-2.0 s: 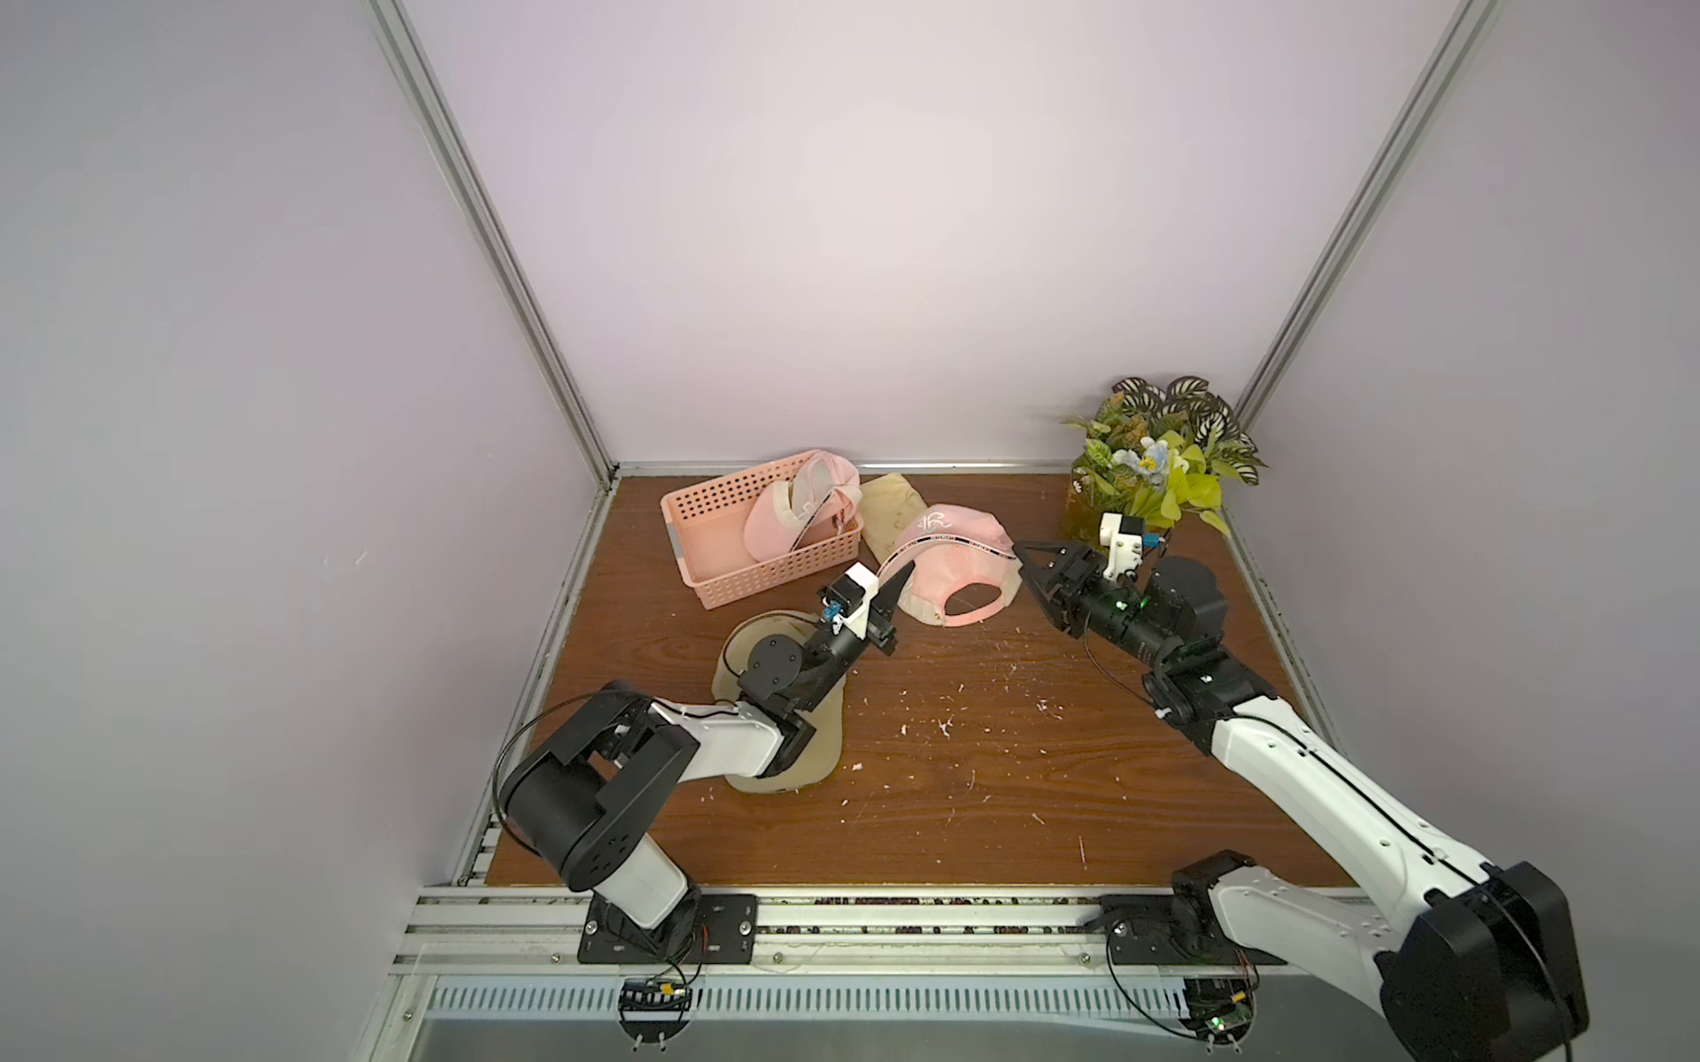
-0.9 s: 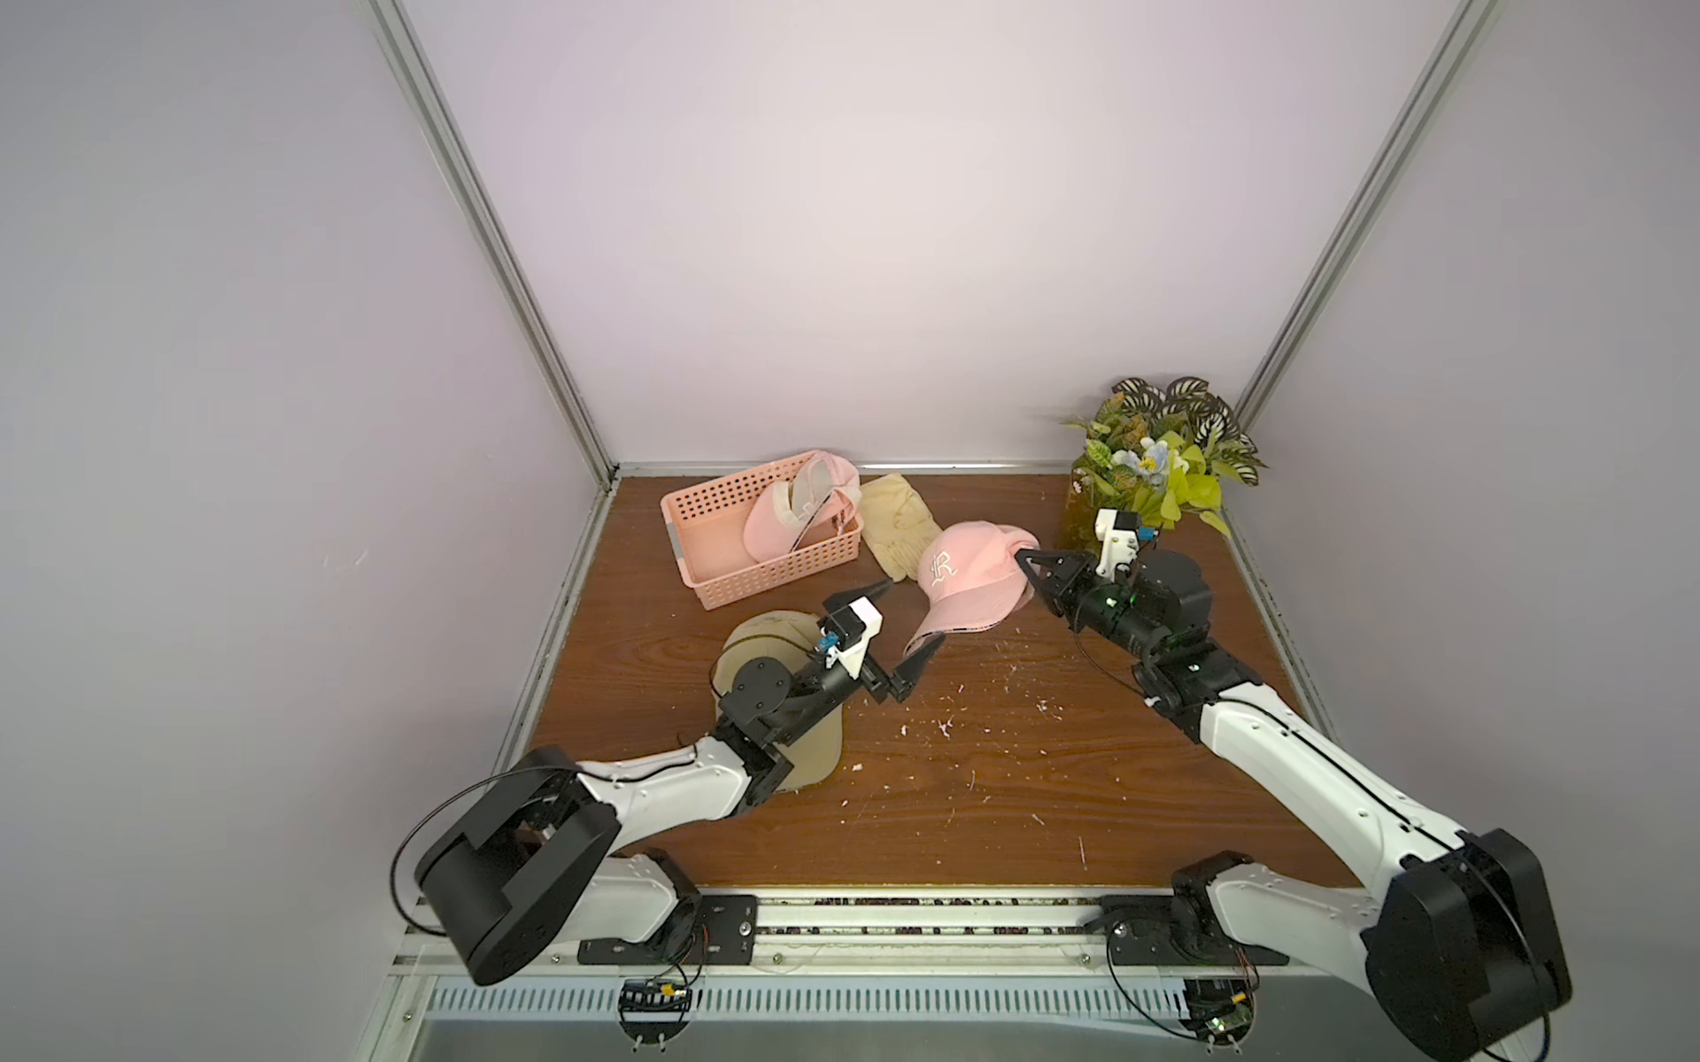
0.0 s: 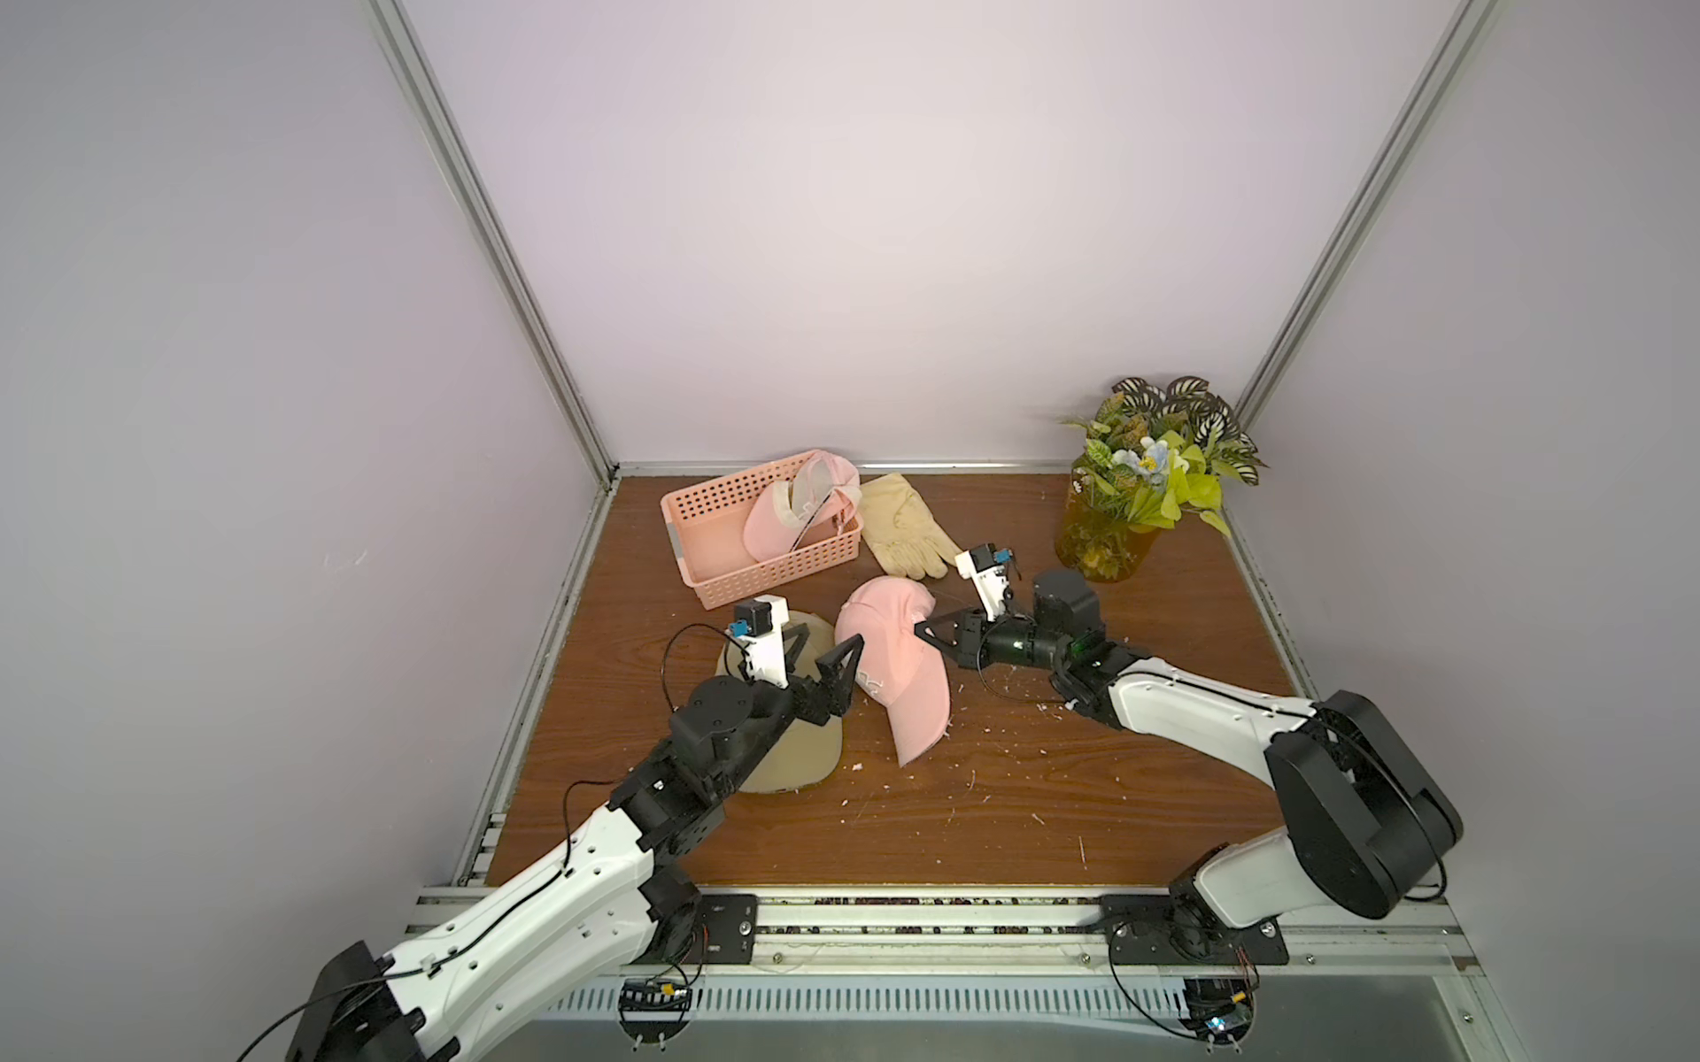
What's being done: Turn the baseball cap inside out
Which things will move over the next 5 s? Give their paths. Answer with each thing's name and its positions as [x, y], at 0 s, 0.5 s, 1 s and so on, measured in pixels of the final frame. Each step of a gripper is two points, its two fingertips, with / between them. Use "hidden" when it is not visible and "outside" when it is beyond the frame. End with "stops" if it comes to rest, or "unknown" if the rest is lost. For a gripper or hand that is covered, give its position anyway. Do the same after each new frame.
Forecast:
pink baseball cap: [895, 661] [908, 682] [911, 692] [902, 700] stops
pink baseball cap: [802, 504] [802, 504] [802, 504] [802, 504] [802, 504] [802, 504] [809, 500] [821, 470] [834, 434] [914, 488] [988, 561]
robot's left gripper: [808, 627]/[858, 638] [807, 633]/[857, 643] [808, 636]/[858, 645] [797, 624]/[849, 630] [781, 541]/[831, 549] [806, 521]/[835, 527] [816, 522]/[825, 525] [814, 517]/[821, 520] [796, 447]/[799, 449] [898, 513]/[901, 514] [950, 571]/[952, 572]
robot's right gripper: [916, 626]/[918, 626] [945, 649]/[946, 649] [954, 667]/[966, 664] [951, 677]/[982, 667] [993, 649]/[1031, 640] [999, 667]/[1037, 659] [998, 670]/[1035, 661] [997, 669]/[1035, 661] [999, 638]/[1036, 628] [986, 596]/[1021, 575] [1008, 571]/[1055, 544]

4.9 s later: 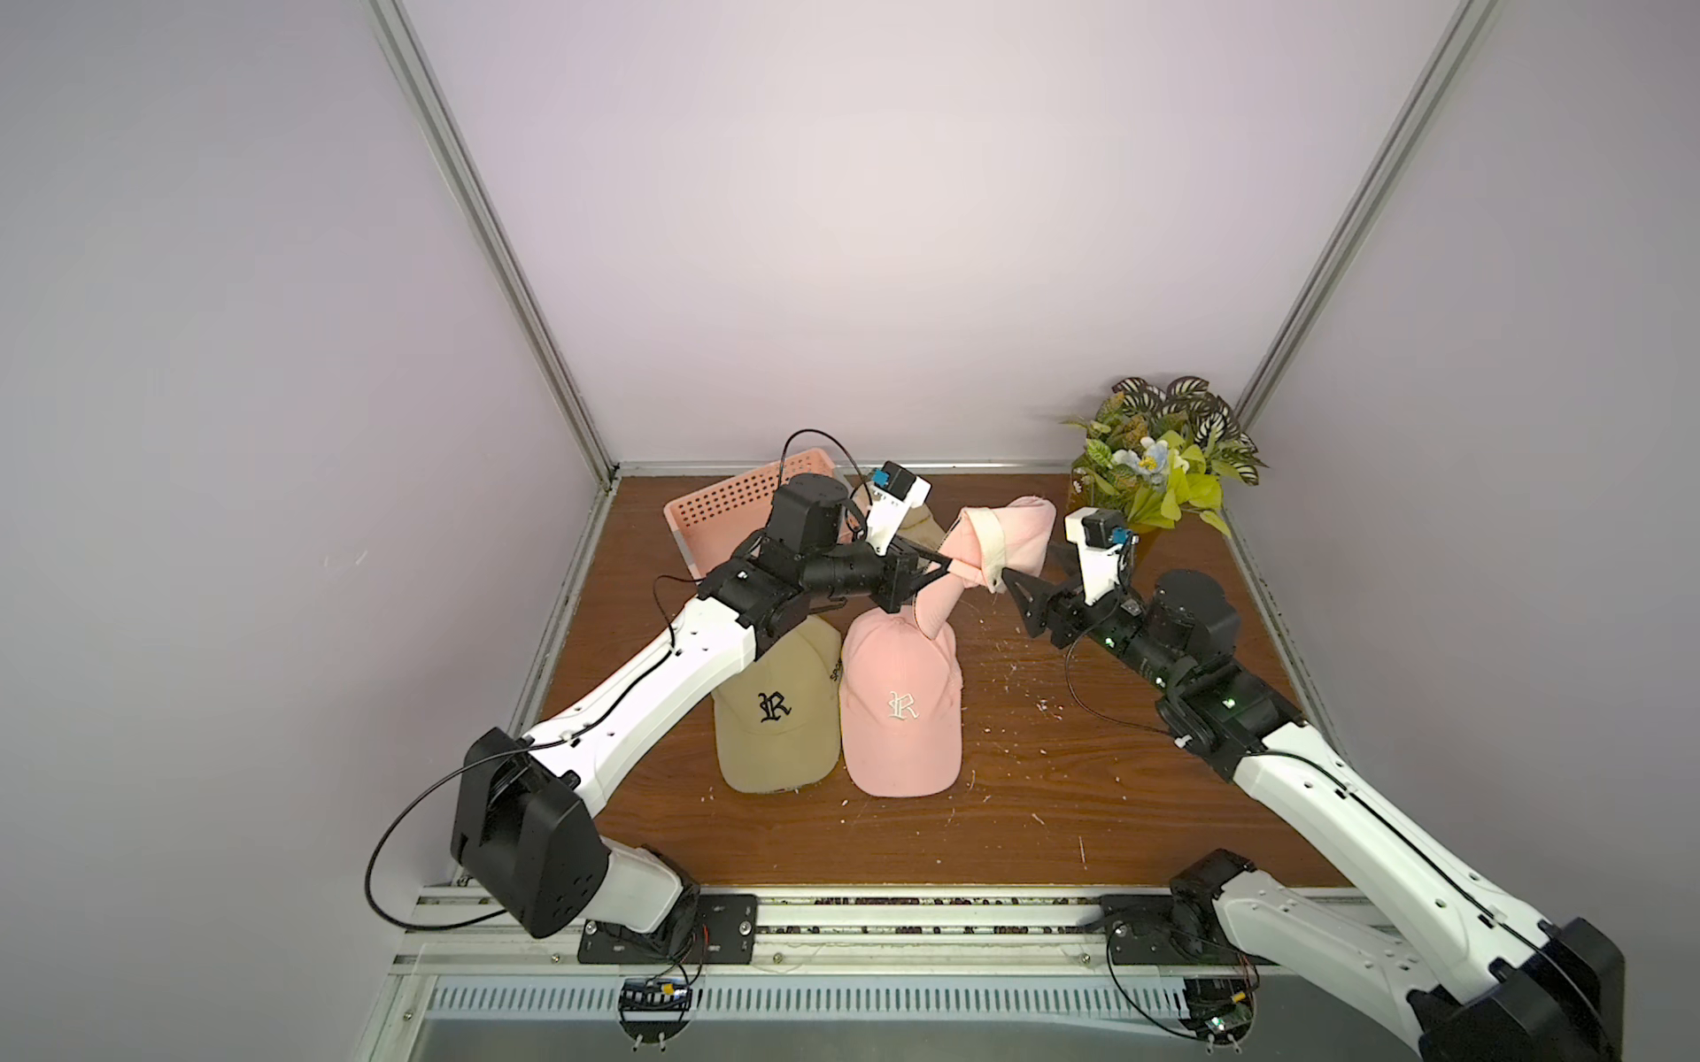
pink baseball cap: [983, 555] [1001, 579] [999, 576] [991, 567] [985, 564] [977, 587] [976, 599] [993, 596] [999, 626] [1012, 661] [1015, 661]
robot's left gripper: [945, 562]/[947, 564] [976, 590]/[978, 591] [973, 579]/[988, 596] [931, 581]/[960, 617] [948, 593]/[951, 597] [924, 612]/[926, 614] [918, 624]/[921, 626] [931, 610]/[934, 612] [948, 628]/[950, 629] [978, 658]/[980, 658] [985, 657]/[988, 657]
robot's right gripper: [1002, 571]/[1047, 546] [991, 584]/[1032, 549] [995, 573]/[998, 571] [1005, 553]/[1008, 552] [998, 545]/[1000, 544] [1003, 561]/[1021, 555] [1042, 558]/[1082, 554] [1049, 570]/[1107, 558] [1080, 581]/[1143, 571] [1030, 639]/[1064, 626] [1032, 673]/[1062, 670]

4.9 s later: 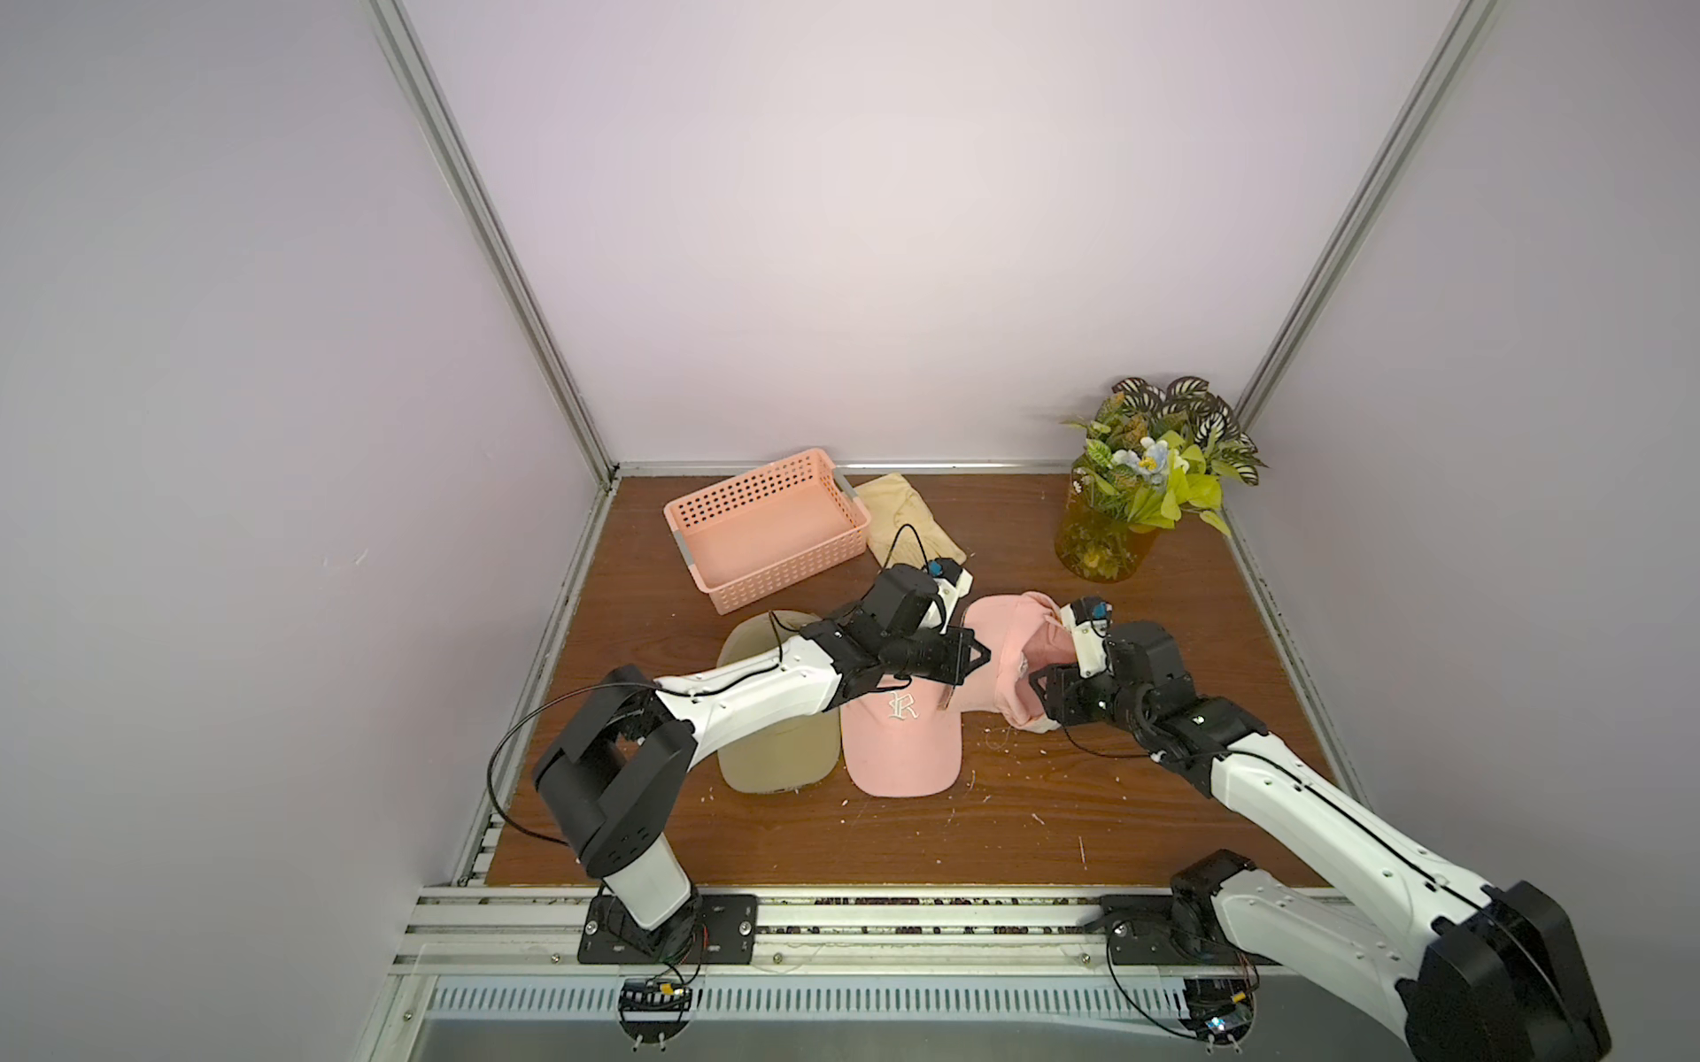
pink baseball cap: [1015, 661] [1015, 660] [1014, 658] [1013, 652] [1016, 625] [1005, 585] [999, 580] [1010, 579] [984, 554] [967, 543] [973, 555]
robot's left gripper: [985, 657]/[987, 657] [985, 656]/[988, 657] [986, 648]/[989, 648] [987, 645]/[990, 646] [978, 616]/[981, 616] [968, 581]/[971, 582] [931, 570]/[932, 570] [960, 584]/[961, 584] [941, 547]/[943, 547] [938, 550]/[939, 548] [955, 563]/[956, 561]
robot's right gripper: [1029, 677]/[1059, 673] [1026, 656]/[1066, 655] [1021, 662]/[1061, 662] [1040, 654]/[1043, 654] [1033, 629]/[1033, 629] [1048, 619]/[1048, 619] [1094, 589]/[1094, 589] [1102, 577]/[1117, 577] [1055, 604]/[1094, 581] [993, 628]/[1028, 589] [978, 611]/[1009, 578]

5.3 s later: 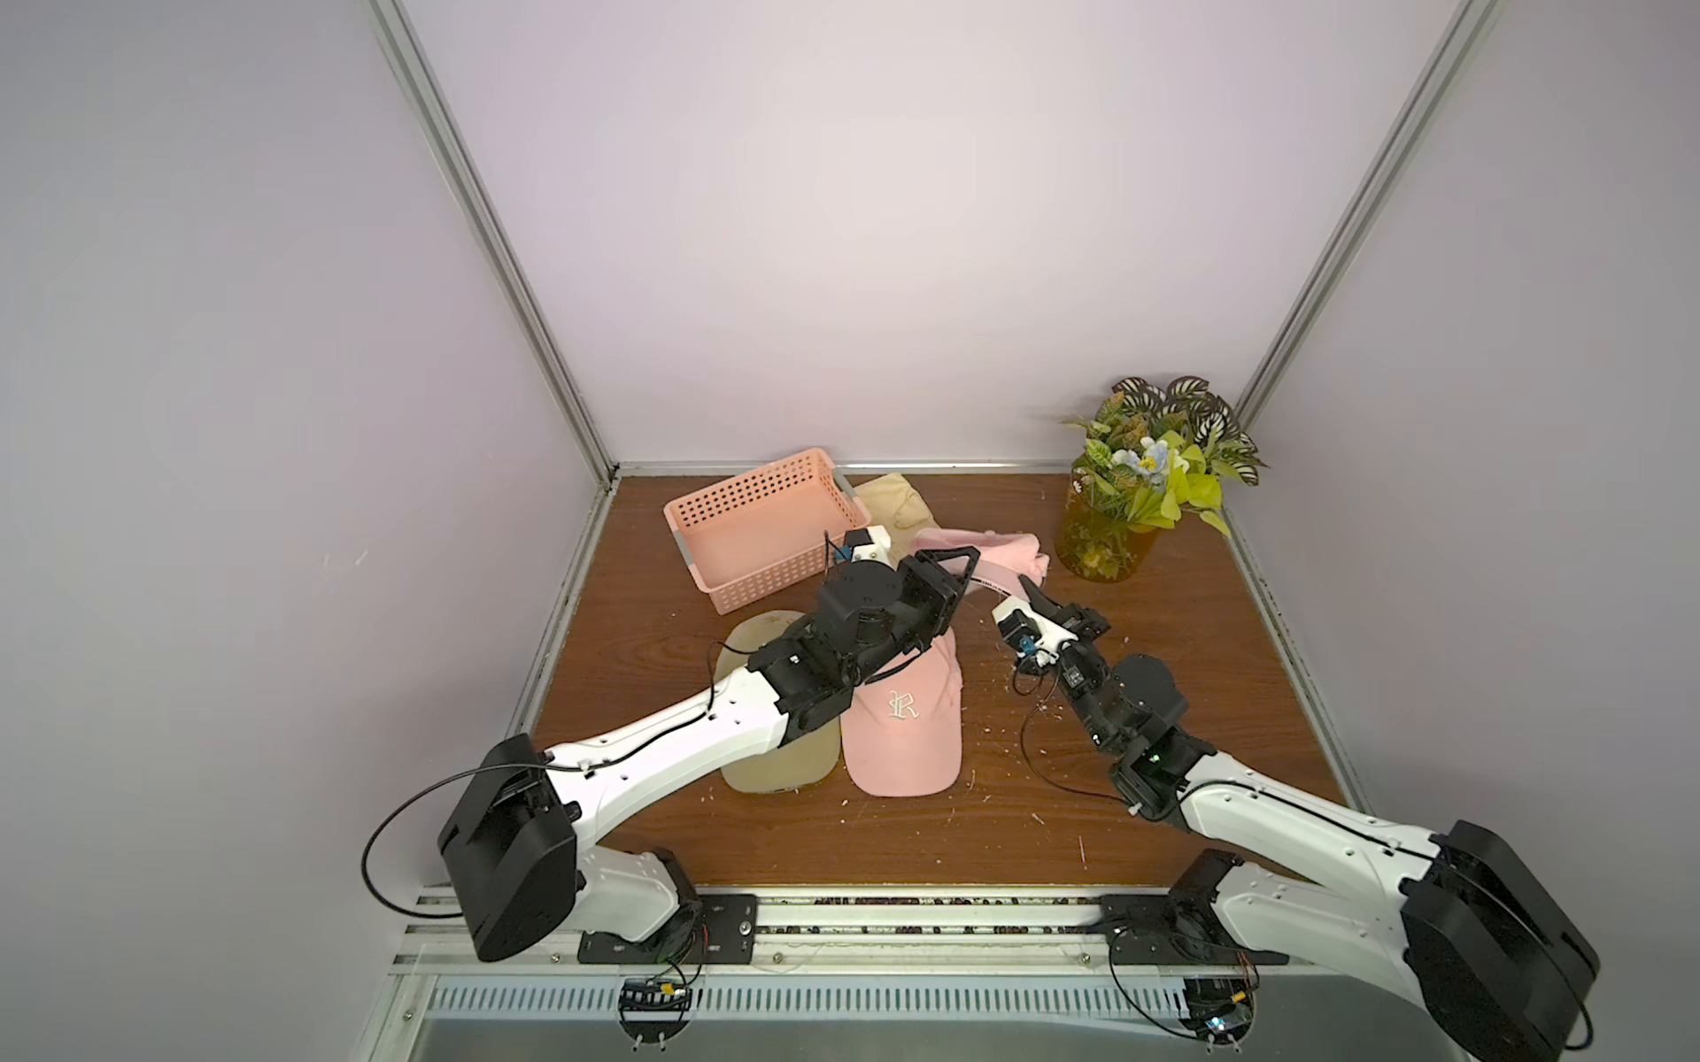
pink baseball cap: [975, 560] [977, 565] [980, 570] [978, 576] [963, 573] [946, 567] [940, 566] [948, 555] [946, 536] stops
robot's left gripper: [965, 577]/[976, 553] [922, 525]/[970, 513] [908, 538]/[956, 565] [937, 558]/[942, 562] [923, 562]/[926, 565] [896, 546]/[898, 549] [897, 548]/[899, 551] [904, 551]/[906, 553] [912, 547]/[914, 548] [913, 543]/[915, 543] [911, 527]/[913, 528]
robot's right gripper: [1014, 581]/[1017, 580] [1047, 549]/[1051, 547] [1034, 561]/[1037, 558] [1028, 572]/[1031, 570] [1005, 591]/[1030, 564] [982, 643]/[992, 606] [984, 642]/[986, 624] [1025, 564]/[1026, 564] [1029, 555]/[1037, 553] [1023, 560]/[1042, 557] [1015, 584]/[1016, 584]

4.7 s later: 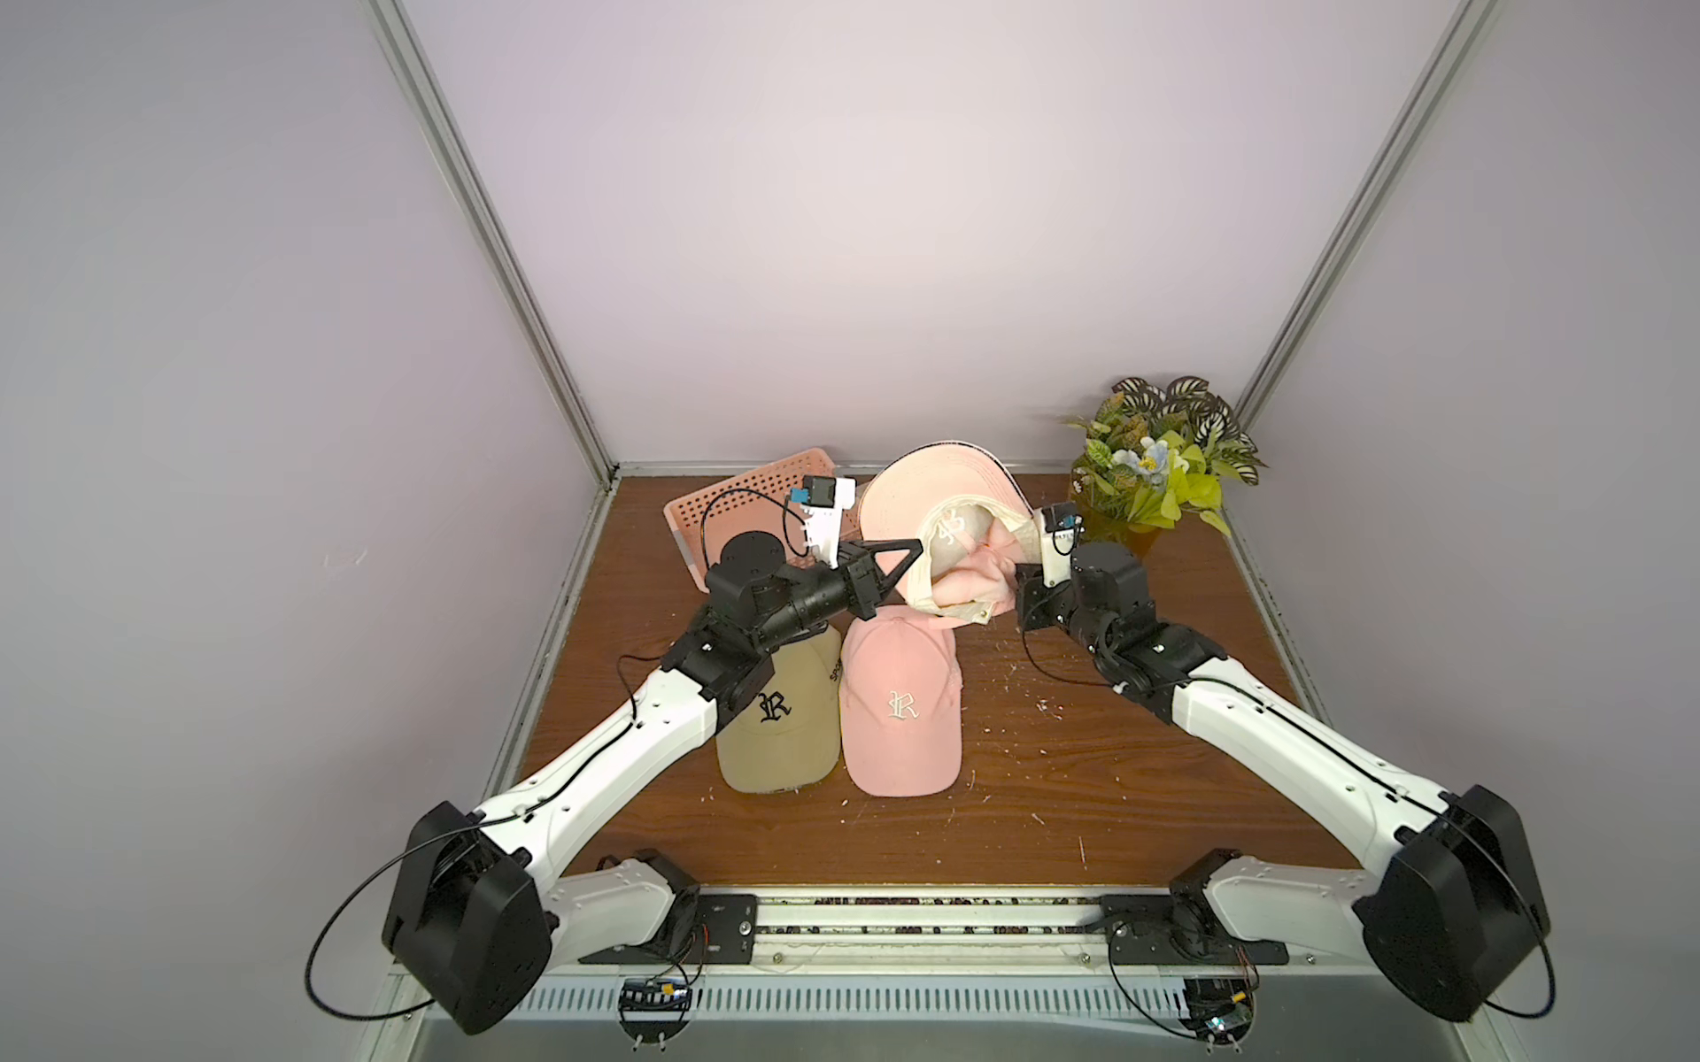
pink baseball cap: [948, 534] [956, 544] [975, 539] [991, 534] [995, 540] [999, 547] stops
robot's left gripper: [917, 545]/[919, 546] [907, 525]/[910, 526] [919, 515]/[922, 516] [952, 527]/[954, 528] [957, 534]/[959, 535] [957, 534]/[960, 535] [968, 546]/[970, 546] [968, 551]/[970, 552] [955, 544]/[957, 545] stops
robot's right gripper: [1019, 567]/[1027, 566] [1018, 593]/[1020, 593] [1025, 590]/[1058, 574] [981, 583]/[1009, 562] [973, 596]/[1014, 571] [983, 582]/[1021, 554] [1003, 537]/[1012, 533] [985, 556]/[1020, 543] [988, 588]/[1034, 569] [953, 595]/[990, 570] [973, 608]/[1011, 587]

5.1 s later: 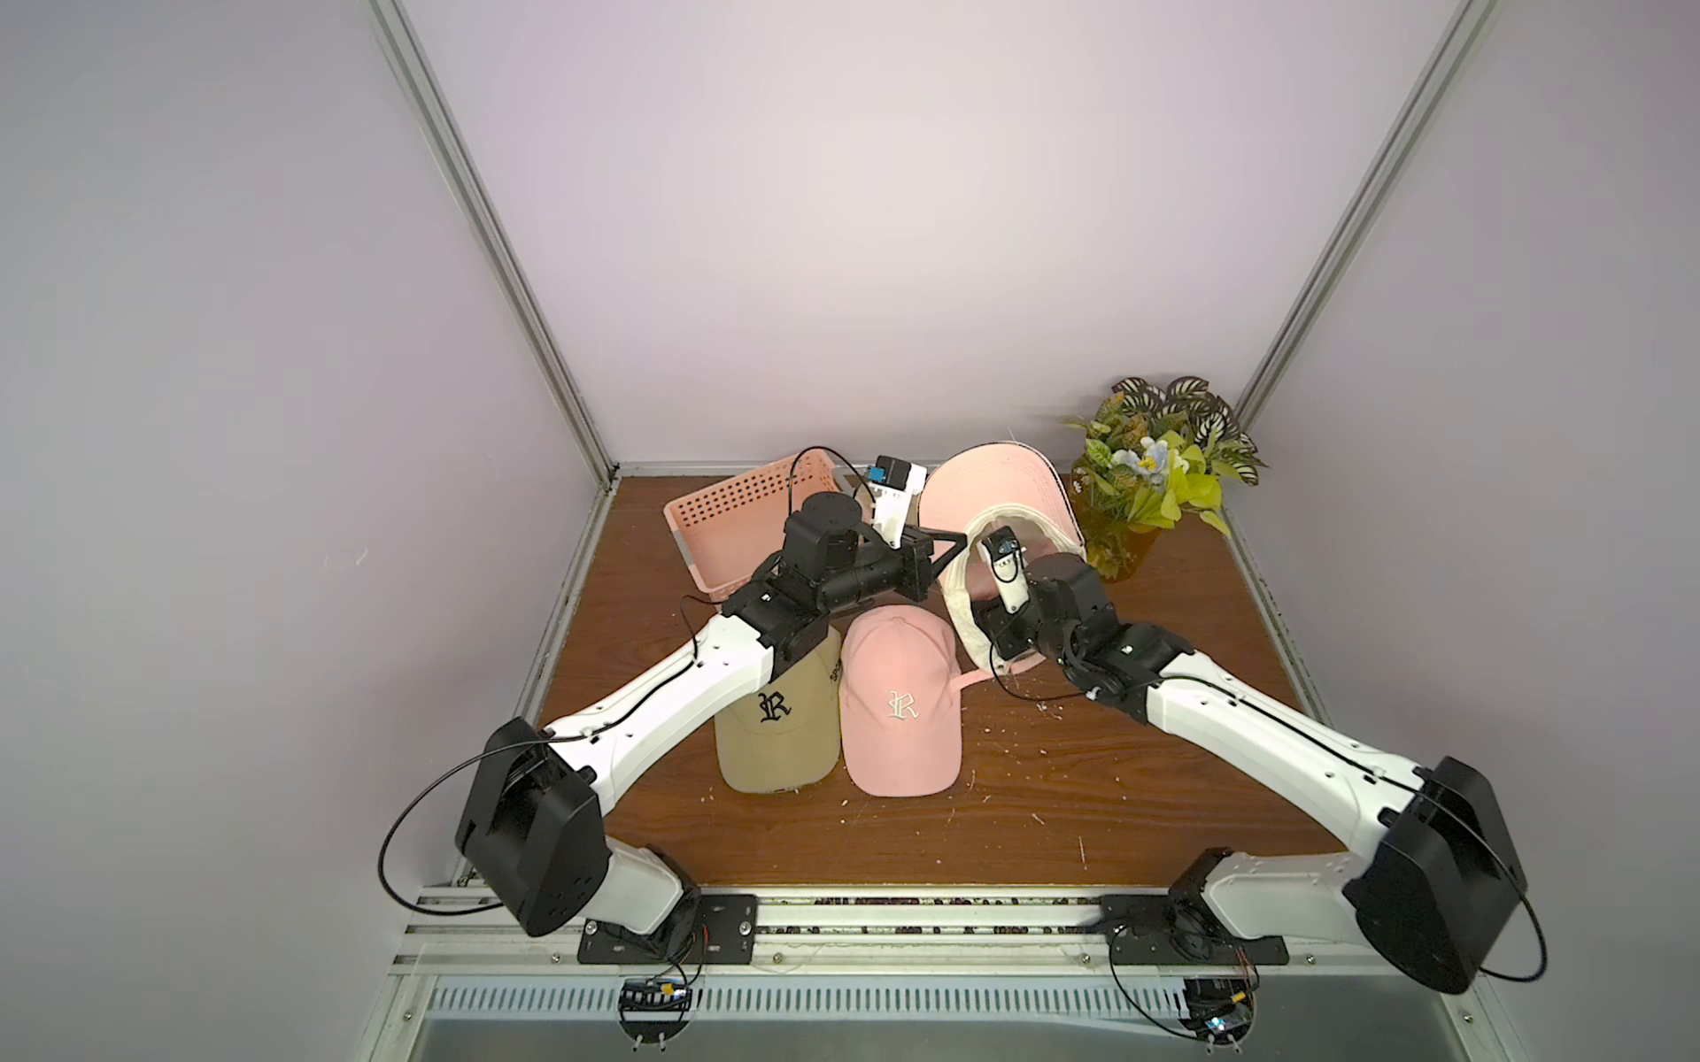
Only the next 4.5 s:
pink baseball cap: [1001, 552] [998, 546] [994, 540] [971, 521] [951, 507] [959, 511] [984, 520] [1010, 530] [1023, 563] [1012, 622]
robot's left gripper: [959, 538]/[962, 539] [950, 532]/[952, 532] [952, 536]/[955, 537] [925, 517]/[928, 518] [909, 491]/[912, 493] [911, 504]/[913, 506] [927, 515]/[930, 518] [927, 527]/[964, 580] [877, 585]/[918, 634] [816, 594]/[866, 611]
robot's right gripper: [971, 604]/[1009, 582] [998, 571]/[1033, 558] [996, 583]/[1035, 570] [999, 550]/[1051, 532] [1023, 517]/[1054, 519] [1030, 487]/[1039, 508] [1026, 484]/[1030, 504] [1043, 501]/[1044, 504] [1045, 537]/[1048, 537] [1034, 613]/[1037, 612]

